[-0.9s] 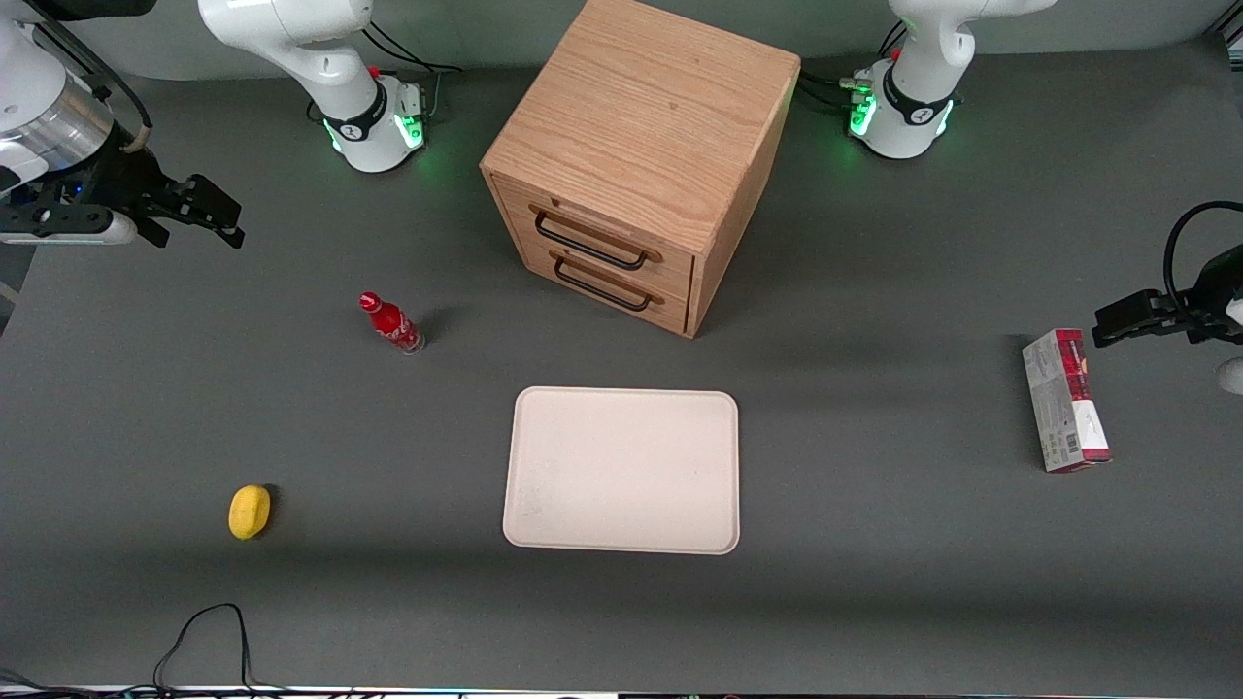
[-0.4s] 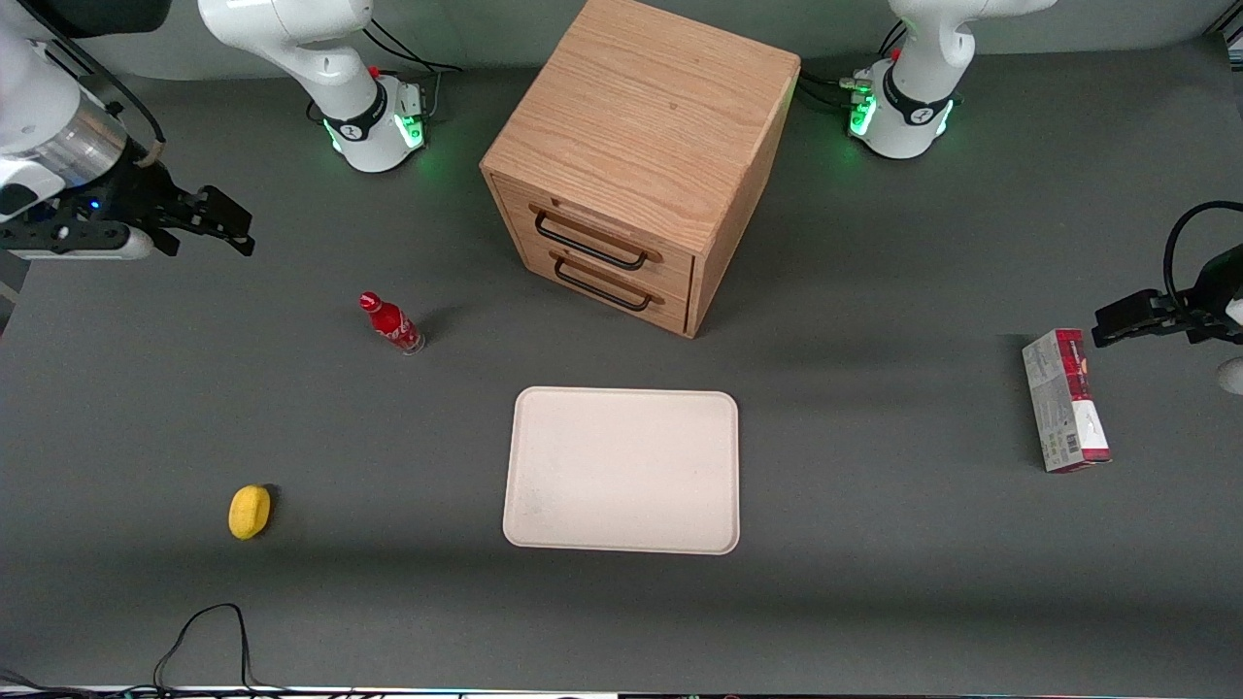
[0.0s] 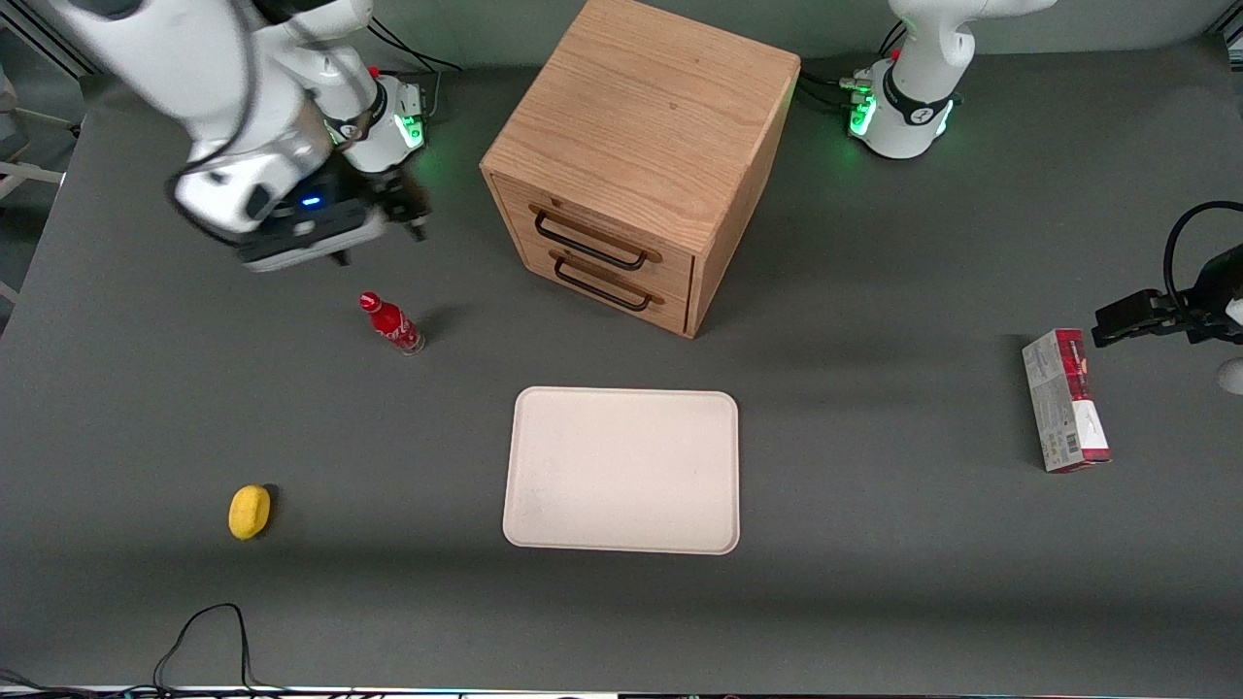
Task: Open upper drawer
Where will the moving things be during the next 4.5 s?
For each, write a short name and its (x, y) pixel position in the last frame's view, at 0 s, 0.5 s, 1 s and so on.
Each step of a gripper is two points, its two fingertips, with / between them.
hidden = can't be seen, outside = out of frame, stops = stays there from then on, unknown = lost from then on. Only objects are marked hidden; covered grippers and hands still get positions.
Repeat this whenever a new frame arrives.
wooden upper drawer with black handle: (631, 169) (631, 169) (631, 169) (631, 169) (621, 187) (595, 235) (569, 283) (564, 293) stops
gripper: (350, 258)/(420, 235) (499, 225)/(549, 171) (537, 254)/(568, 196) (552, 288)/(580, 233) (555, 300)/(581, 246) (520, 365)/(545, 310) (485, 422)/(513, 367) (470, 430)/(499, 372) (361, 462)/(410, 401) (233, 301)/(307, 281)

